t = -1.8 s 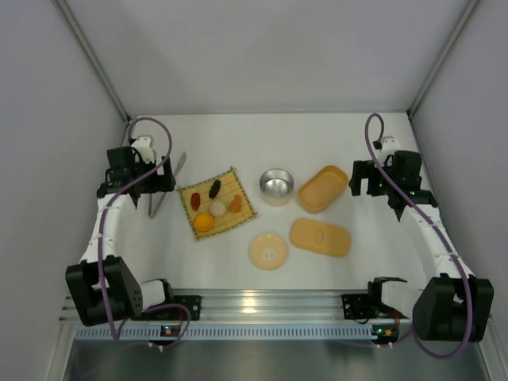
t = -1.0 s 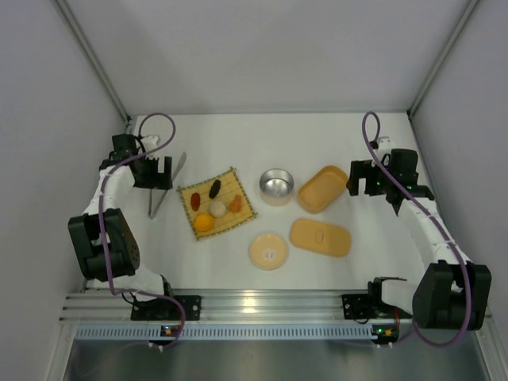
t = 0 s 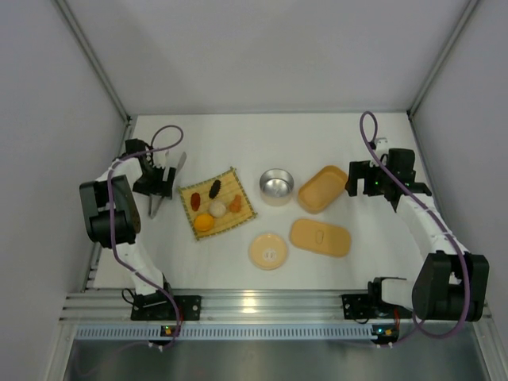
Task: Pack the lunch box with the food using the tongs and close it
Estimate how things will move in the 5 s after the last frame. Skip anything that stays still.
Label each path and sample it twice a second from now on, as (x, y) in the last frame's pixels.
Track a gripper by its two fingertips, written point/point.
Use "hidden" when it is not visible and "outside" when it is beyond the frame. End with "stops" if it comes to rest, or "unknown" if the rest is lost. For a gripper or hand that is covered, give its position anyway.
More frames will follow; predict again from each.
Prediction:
metal tongs: (163, 183) (158, 169) (157, 161) (167, 175) (179, 180) (192, 198) (201, 201) (209, 205) (213, 209) (210, 205) (209, 191)
orange fried chicken piece: (235, 204) (235, 204) (235, 204) (235, 204) (235, 204) (235, 204) (235, 204) (235, 204) (234, 203) (234, 203) (235, 186)
robot's left gripper: (150, 194)/(171, 198) (158, 189)/(163, 190) (152, 170)/(158, 171) (161, 182)/(168, 183) (168, 184)/(176, 187) (179, 198)/(186, 204) (187, 203)/(198, 211) (195, 204)/(206, 213) (199, 210)/(209, 218) (200, 209)/(206, 214) (201, 198)/(207, 202)

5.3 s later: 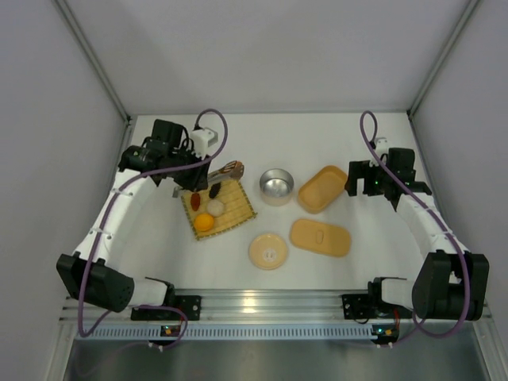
metal tongs: (210, 179) (238, 159) (279, 169) (301, 173) (304, 174) (305, 178) (305, 180) (294, 170) (259, 151) (204, 170) (191, 190)
orange fried chicken piece: (237, 170) (269, 151) (309, 166) (328, 173) (329, 175) (330, 182) (330, 185) stops
robot's left gripper: (201, 182)/(207, 187) (231, 158)/(237, 163) (273, 170)/(278, 176) (292, 173)/(296, 178) (295, 175)/(299, 180) (298, 180)/(302, 185) (296, 180)/(303, 188) (297, 169)/(304, 177) (257, 151)/(265, 158) (188, 174)/(198, 178) (179, 194)/(190, 197)
robot's right gripper: (346, 186)/(372, 183) (361, 179)/(388, 179) (372, 175)/(398, 179) (370, 177)/(396, 182) (370, 176)/(396, 181) (370, 176)/(395, 181) (369, 177)/(394, 181) (369, 177)/(394, 181) stops

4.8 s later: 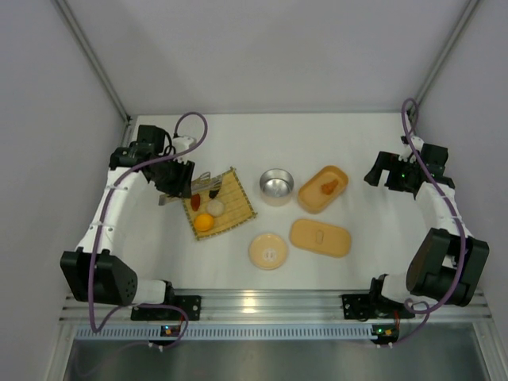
metal tongs: (191, 190) (190, 191) (192, 191) (195, 194) (197, 187) (216, 155) (248, 170) (279, 185) (291, 192) stops
black sea cucumber: (214, 189) (214, 189) (214, 189) (214, 189) (218, 181) (245, 142) (277, 163) (307, 185) (317, 196) (317, 197) (317, 203)
robot's left gripper: (180, 192)/(191, 196) (178, 195)/(189, 198) (181, 193)/(191, 196) (186, 198)/(195, 201) (187, 192)/(194, 194) (210, 159)/(216, 163) (269, 178)/(273, 184) (276, 189)/(281, 194) (280, 192)/(284, 198) stops

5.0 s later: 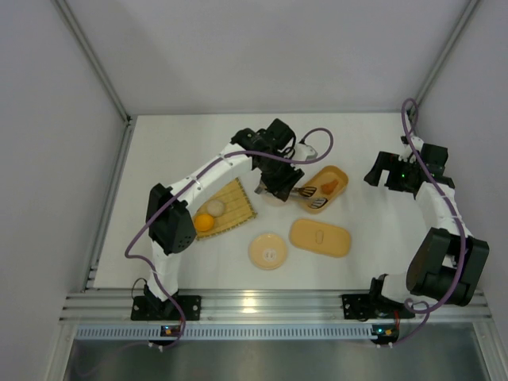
metal tongs: (291, 194) (276, 175) (200, 176) (186, 190) (177, 202) (178, 205) (179, 207) (180, 202) (193, 195) (224, 179) (272, 180)
red-brown sausage: hidden (195, 202) (195, 202) (195, 202) (195, 201) (196, 201) (198, 201) (199, 198) (214, 189) (257, 172) (303, 178)
robot's left gripper: (280, 191)/(286, 200) (265, 173)/(272, 181) (187, 181)/(197, 184) (165, 201)/(179, 204) (164, 206)/(177, 208) (167, 210)/(179, 212) (170, 211)/(181, 213) (172, 209)/(179, 211) (178, 196)/(185, 198) (217, 180)/(223, 185) (269, 179)/(273, 185)

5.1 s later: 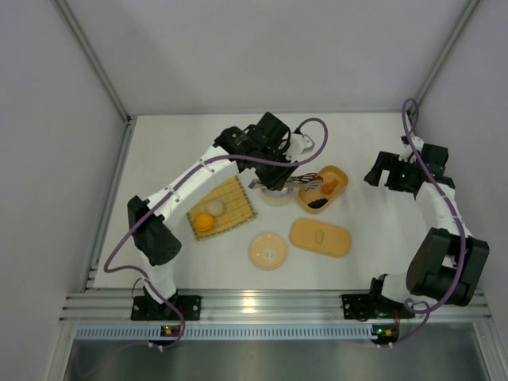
metal tongs: (287, 183) (288, 186) (289, 184) (268, 176) (202, 180) (186, 209) (185, 206) (185, 207) (186, 201) (199, 183) (227, 171)
red-brown sausage: (315, 183) (311, 190) (309, 194) stops
white steamed bun: (215, 208) (215, 208) (215, 208) (215, 208) (215, 208) (215, 208) (215, 208) (216, 208) (219, 199) (234, 182) (261, 173)
robot's left gripper: (276, 182)/(281, 188) (279, 186)/(284, 192) (279, 183)/(288, 193) (263, 168)/(270, 175) (186, 185)/(194, 191) (173, 210)/(181, 216) (172, 206)/(181, 212) (176, 210)/(182, 214) (180, 208)/(184, 210) (184, 183)/(188, 186) (226, 175)/(230, 178)

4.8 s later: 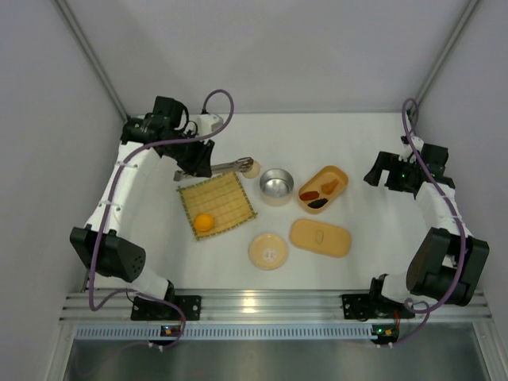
metal tongs: (214, 169) (244, 174) (245, 173) (246, 176) (247, 176) (244, 175) (203, 190) (182, 201) (170, 211) stops
white steamed bun: (251, 169) (276, 177) (275, 177) (273, 181) stops
robot's left gripper: (207, 172)/(211, 175) (237, 176)/(240, 179) (239, 175)/(242, 178) (240, 179)/(243, 182) (238, 178)/(244, 183) (239, 173)/(246, 179) (191, 181)/(199, 188) (158, 201)/(167, 207) (159, 213)/(166, 219) stops

